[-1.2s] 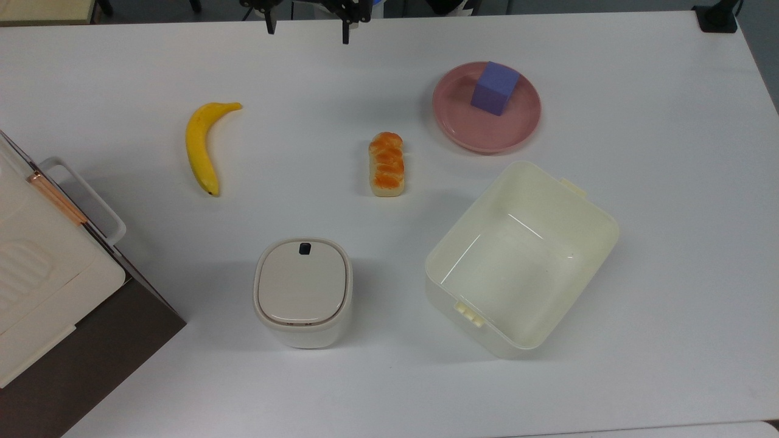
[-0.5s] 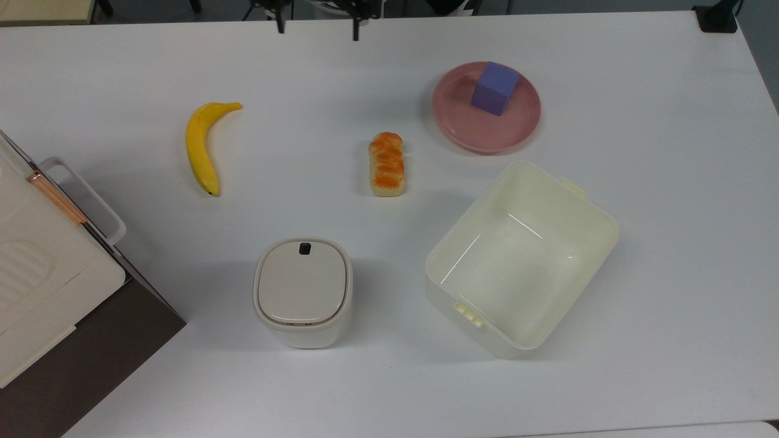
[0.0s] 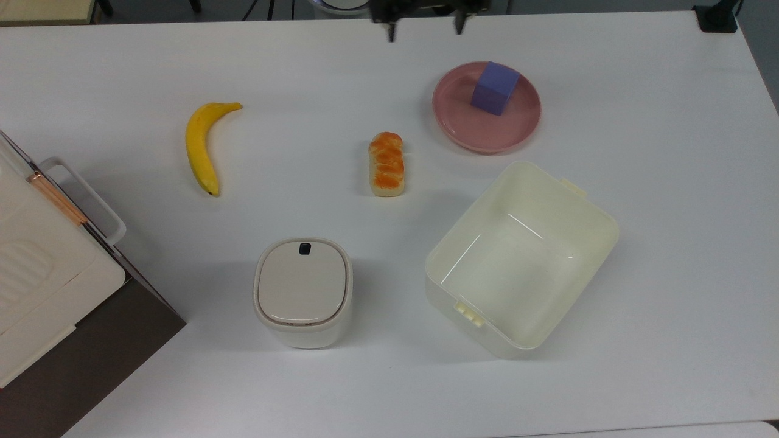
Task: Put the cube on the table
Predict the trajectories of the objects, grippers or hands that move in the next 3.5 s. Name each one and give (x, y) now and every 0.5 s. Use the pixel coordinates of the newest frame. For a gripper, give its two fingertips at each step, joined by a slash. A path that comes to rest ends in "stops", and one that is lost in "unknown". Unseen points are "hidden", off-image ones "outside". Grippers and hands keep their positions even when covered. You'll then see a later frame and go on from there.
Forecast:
purple cube: (495, 89) (495, 89) (495, 89) (496, 91) (480, 101) (382, 124) (317, 159) (313, 174)
robot gripper: (392, 40)/(459, 33) (461, 53)/(505, 32) (479, 82)/(511, 53) (480, 95)/(510, 68) (465, 99)/(494, 80) (359, 120)/(400, 104) (281, 132)/(335, 116) (265, 111)/(331, 109)

